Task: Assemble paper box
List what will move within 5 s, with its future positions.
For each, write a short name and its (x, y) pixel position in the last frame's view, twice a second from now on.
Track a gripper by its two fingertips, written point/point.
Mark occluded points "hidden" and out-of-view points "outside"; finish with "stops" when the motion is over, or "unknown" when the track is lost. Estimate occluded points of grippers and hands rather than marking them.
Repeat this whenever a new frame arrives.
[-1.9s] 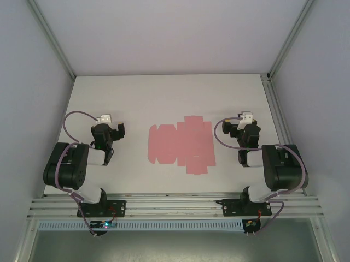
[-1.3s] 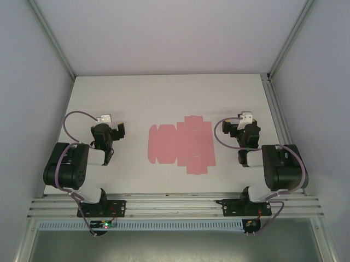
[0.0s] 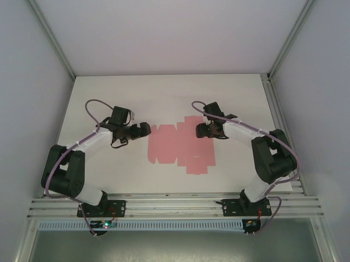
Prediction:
pink paper box blank: (184, 145) (184, 144) (187, 139) (190, 136) (188, 136) (184, 136) (182, 123) (180, 112) (180, 112) (175, 109) (169, 107)
robot's left gripper: (133, 136)/(149, 130) (148, 141)/(160, 136) (153, 143)/(164, 137) (171, 118)/(175, 114) (164, 121)/(173, 117) (161, 136)/(165, 134) (162, 126)/(163, 126) (149, 127)/(149, 127) (148, 125)/(148, 126) (148, 124)/(148, 125) (147, 118)/(148, 118)
robot's right gripper: (200, 132)/(212, 131) (201, 136)/(211, 136) (204, 133)/(212, 134) (200, 126)/(207, 128) (198, 126)/(204, 128) (197, 126)/(202, 129) (202, 120)/(211, 122) (212, 119)/(217, 113) (209, 117)/(210, 113) (207, 113)/(207, 113) (194, 96)/(194, 96)

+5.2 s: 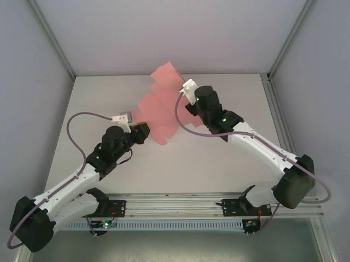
pink paper box blank: (167, 106) (176, 111) (181, 126) (188, 149) (185, 146) (182, 143) (182, 147) (180, 148) (176, 143) (169, 133) (168, 127)
robot's left gripper: (144, 124)/(148, 123) (115, 140)/(132, 133) (115, 129)/(133, 121) (121, 130)/(138, 123) (134, 121)/(150, 114) (140, 116)/(156, 112) (155, 116)/(162, 122) (161, 111)/(165, 119) (166, 115)/(167, 116) (168, 106)/(168, 106) (174, 104)/(174, 104)
robot's right gripper: (193, 92)/(193, 92) (187, 101)/(187, 100) (191, 108)/(191, 108) (187, 123)/(187, 122) (180, 113)/(180, 113) (181, 117)/(181, 117) (182, 120)/(182, 119) (181, 120)/(181, 119) (183, 120)/(183, 120) (181, 115)/(182, 114) (181, 113)/(181, 112)

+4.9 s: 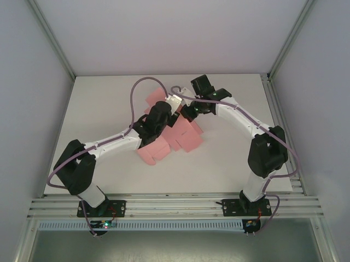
pink paper box blank: (168, 127) (167, 124) (171, 131) (170, 130) (169, 128) (170, 129) (174, 135) (173, 132) (172, 128) (174, 133) (175, 129)
robot's left gripper: (173, 105)/(173, 105) (158, 105)/(173, 112) (125, 118)/(144, 122) (141, 122)/(152, 127) (146, 121)/(151, 124) (153, 122)/(155, 123) (160, 127)/(162, 129) (172, 125)/(174, 127) (161, 124)/(173, 130) (108, 122)/(127, 116) (140, 127)/(155, 128)

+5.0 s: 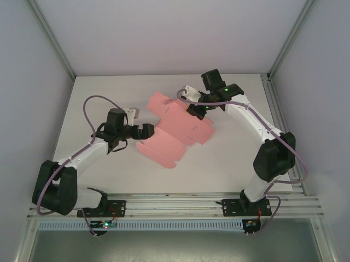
pink paper box blank: (174, 129) (177, 130) (178, 130) (181, 124) (180, 121) (177, 122) (176, 129) (175, 128) (176, 132) (177, 135) (178, 137)
robot's left gripper: (139, 127)/(154, 128) (150, 125)/(163, 129) (147, 129)/(162, 132) (135, 136)/(150, 136) (124, 130)/(139, 127) (143, 121)/(158, 120) (160, 114)/(172, 119) (162, 119)/(166, 120) (158, 119)/(163, 118) (139, 130)/(149, 128) (120, 128)/(134, 124)
robot's right gripper: (186, 110)/(186, 110) (186, 110)/(187, 110) (183, 116)/(183, 116) (183, 111)/(183, 110) (180, 102)/(180, 101) (185, 99)/(185, 98) (183, 105)/(183, 105) (183, 105)/(183, 105) (175, 118)/(175, 118) (173, 115)/(173, 115) (178, 121)/(178, 121)

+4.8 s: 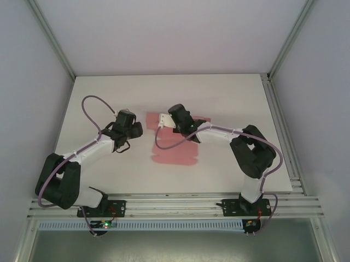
pink paper box blank: (177, 137) (178, 138) (183, 138) stops
robot's left gripper: (125, 129)/(138, 126) (128, 121)/(139, 117) (142, 122)/(149, 120) (155, 124)/(160, 124) (157, 125)/(162, 126) (156, 125)/(164, 127) (156, 127)/(163, 129) (160, 126)/(163, 126) (159, 127)/(161, 128) (161, 123)/(162, 123) (160, 124)/(163, 124)
robot's right gripper: (176, 116)/(176, 116) (177, 116)/(177, 116) (180, 115)/(180, 115) (179, 115)/(179, 115) (179, 115)/(179, 115) (179, 117)/(179, 117) (179, 118)/(179, 117) (180, 118)/(180, 118) (180, 118)/(180, 117) (182, 115)/(182, 115) (183, 116)/(183, 116)

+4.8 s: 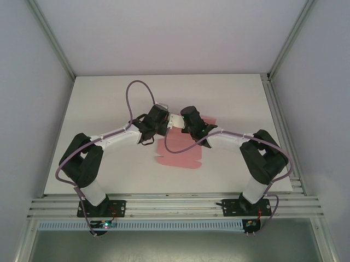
pink paper box blank: (182, 140) (182, 140) (182, 140) (184, 141) (185, 141) (186, 142) (187, 142) (184, 125) (183, 129) (182, 131) (182, 132)
robot's left gripper: (161, 122)/(162, 122) (148, 124)/(159, 126) (133, 122)/(145, 121) (157, 127)/(165, 130) (158, 132)/(165, 136) (154, 122)/(163, 125) (154, 132)/(162, 135) (155, 134)/(160, 135) (168, 134)/(168, 134) (167, 135)/(167, 135) (144, 130)/(153, 130)
robot's right gripper: (183, 115)/(183, 115) (183, 116)/(183, 115) (183, 116)/(183, 115) (182, 116)/(182, 116) (183, 114)/(183, 114) (181, 111)/(181, 110) (182, 121)/(182, 120) (185, 104)/(185, 103) (183, 110)/(183, 109) (181, 116)/(182, 115) (183, 116)/(183, 116)

